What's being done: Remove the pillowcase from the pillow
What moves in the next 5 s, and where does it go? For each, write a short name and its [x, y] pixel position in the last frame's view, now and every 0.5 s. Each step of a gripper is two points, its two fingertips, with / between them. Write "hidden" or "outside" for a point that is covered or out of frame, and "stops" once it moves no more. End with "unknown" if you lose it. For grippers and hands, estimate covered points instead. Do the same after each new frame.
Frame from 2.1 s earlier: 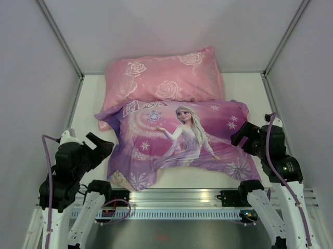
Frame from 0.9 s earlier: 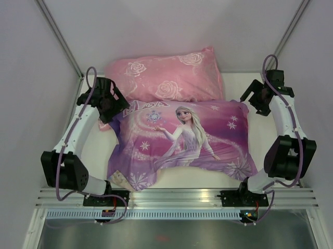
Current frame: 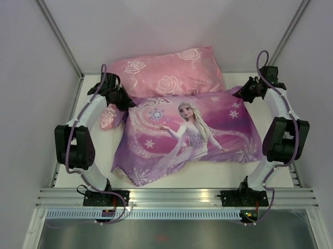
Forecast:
purple and peach Elsa pillowcase: [186, 132] [183, 137] [181, 150] [180, 153] [180, 152] [172, 147] [164, 141] [147, 135] [134, 131] [142, 133] [142, 133]
pink rose-patterned pillow: [163, 81] [160, 86] [158, 92] [159, 91] [159, 91] [159, 91] [159, 91] [159, 91] [160, 89] [161, 83] [161, 83]
robot's left gripper: [137, 107]/[137, 107] [128, 94]/[128, 94] [135, 142]/[135, 142] [132, 149]/[132, 149] [121, 140]/[121, 140] [116, 131]/[116, 131] [116, 117]/[116, 117] [128, 115]/[128, 115] [126, 149]/[126, 149] [138, 163]/[138, 163] [137, 164]/[137, 164]
robot's right gripper: [233, 96]/[233, 96] [240, 72]/[240, 72] [232, 116]/[234, 117] [231, 118]/[245, 121] [234, 113]/[251, 119] [226, 121]/[232, 122] [213, 151]/[214, 152] [202, 162]/[202, 162] [161, 128]/[163, 129] [187, 99]/[200, 103] [182, 104]/[184, 106]

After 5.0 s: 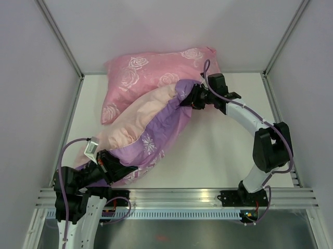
purple and peach Elsa pillowcase: [142, 133] [162, 128] [174, 125] [178, 147] [177, 145] [183, 141] [188, 138] [188, 138] [188, 138] [189, 138] [191, 139]
robot's left gripper: [137, 164]/[137, 164] [135, 147]/[135, 147] [114, 140]/[123, 135] [104, 154]/[114, 145] [121, 144]/[131, 139] [133, 145]/[136, 144] [135, 144]/[135, 144] [138, 147]/[138, 147] [137, 148]/[137, 148] [135, 148]/[135, 148] [127, 146]/[132, 144]
robot's right gripper: [182, 104]/[184, 106] [212, 126]/[212, 126] [211, 156]/[223, 158] [203, 138]/[214, 140] [162, 147]/[177, 144] [163, 143]/[178, 143] [190, 128]/[202, 132] [157, 133]/[172, 129] [145, 139]/[158, 135] [169, 135]/[169, 135] [176, 139]/[176, 139]

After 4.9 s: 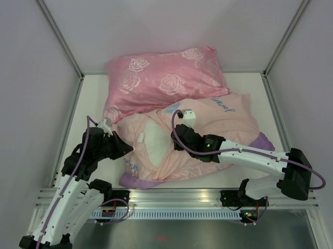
purple and peach Elsa pillowcase: [191, 139] [191, 139] [191, 139] [191, 139] [195, 141] [200, 142] [202, 142] [202, 142] [202, 141] [210, 142] [216, 142]
white pillow: [189, 139] [189, 139] [189, 139] [190, 139] [193, 139] [198, 140] [200, 140] [200, 140] [201, 139] [207, 140] [215, 140]
robot's left gripper: [131, 148]/[132, 148] [128, 129]/[142, 126] [130, 132]/[145, 130] [127, 136]/[137, 135] [135, 142]/[135, 142] [145, 139]/[145, 139] [145, 137]/[145, 137] [139, 140]/[139, 140] [133, 140]/[133, 140] [133, 135]/[133, 135] [138, 126]/[138, 126]
robot's right gripper: [175, 139]/[175, 139] [174, 140]/[174, 140] [175, 139]/[175, 139] [188, 142]/[188, 142] [202, 141]/[202, 141] [179, 132]/[197, 126] [140, 145]/[157, 135] [147, 145]/[163, 136] [158, 139]/[158, 139] [174, 142]/[174, 142] [185, 142]/[185, 142]

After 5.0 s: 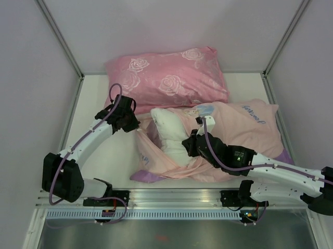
purple and peach Elsa pillowcase: [216, 142] [217, 138] [218, 133] [221, 133] [229, 126] [231, 128] [230, 129] [228, 126] [229, 132] [235, 139] [235, 140]
white pillow: [214, 140] [217, 136] [216, 130] [217, 129] [221, 115] [222, 119] [222, 120] [219, 116] [219, 124] [222, 132] [221, 135]
robot's left gripper: [137, 126]/[137, 126] [139, 137]/[149, 134] [146, 155]/[157, 156] [164, 164]/[164, 164] [161, 172]/[161, 172] [157, 162]/[168, 164] [169, 146]/[183, 151] [173, 163]/[173, 163] [161, 154]/[171, 160] [170, 156]/[181, 163] [181, 155]/[190, 163]
robot's right gripper: [184, 142]/[184, 142] [180, 126]/[180, 126] [179, 109]/[179, 109] [183, 107]/[183, 107] [213, 73]/[213, 73] [202, 83]/[202, 83] [202, 90]/[202, 90] [205, 81]/[205, 81] [197, 93]/[197, 93] [192, 112]/[192, 112] [185, 117]/[185, 117]

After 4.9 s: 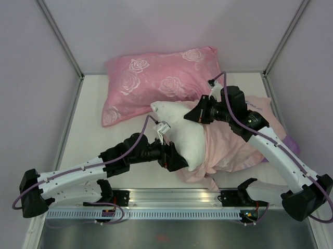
purple and peach Elsa pillowcase: [234, 140] [234, 139] [225, 136] [231, 132] [231, 132] [209, 131] [210, 133] [213, 135] [213, 135] [218, 140] [221, 144]
white pillow: [221, 134] [220, 136] [208, 134] [212, 129] [209, 128] [176, 131] [172, 136] [176, 138] stops
robot's left gripper: [180, 155]/[190, 163] [180, 158]/[180, 158] [168, 152]/[168, 152] [176, 145]/[176, 145] [171, 144]/[171, 144] [127, 148]/[127, 148] [134, 156]/[134, 156] [144, 158]/[144, 158] [141, 158]/[141, 158] [123, 156]/[123, 156] [132, 152]/[132, 152]
robot's right gripper: [185, 117]/[185, 117] [180, 125]/[194, 123] [200, 147]/[211, 144] [196, 152]/[205, 150] [204, 145]/[204, 145] [209, 142]/[209, 142] [193, 130]/[206, 128] [162, 114]/[177, 107] [174, 116]/[174, 116] [215, 107]/[215, 107] [204, 103]/[223, 102]

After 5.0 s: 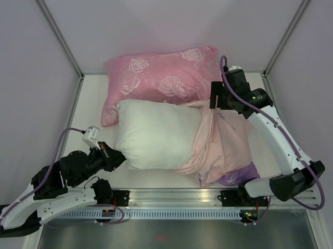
purple and peach Elsa pillowcase: [221, 144] [225, 139] [229, 133] [227, 132] [225, 132] [222, 132] [214, 131] [207, 132] [196, 134] [195, 131] [203, 125]
white pillow: [175, 136] [181, 133] [187, 130] [186, 130] [183, 132] [179, 131] [169, 129] [157, 128] [144, 133] [146, 136] [170, 142]
robot's left gripper: [128, 154]/[128, 154] [142, 147]/[142, 147] [148, 141]/[148, 141] [143, 147]/[143, 147] [140, 152]/[140, 152] [140, 144]/[140, 144] [131, 139]/[131, 139] [105, 134]/[105, 134] [88, 139]/[88, 139] [112, 147]/[112, 147] [157, 180]/[157, 180]
robot's right gripper: [211, 104]/[228, 104] [190, 135]/[208, 129] [162, 162]/[179, 145] [163, 147]/[174, 138] [180, 154]/[200, 146] [196, 158]/[216, 156] [191, 149]/[199, 148] [205, 150]/[205, 150] [208, 150]/[208, 150] [172, 163]/[190, 157] [187, 127]/[210, 126]

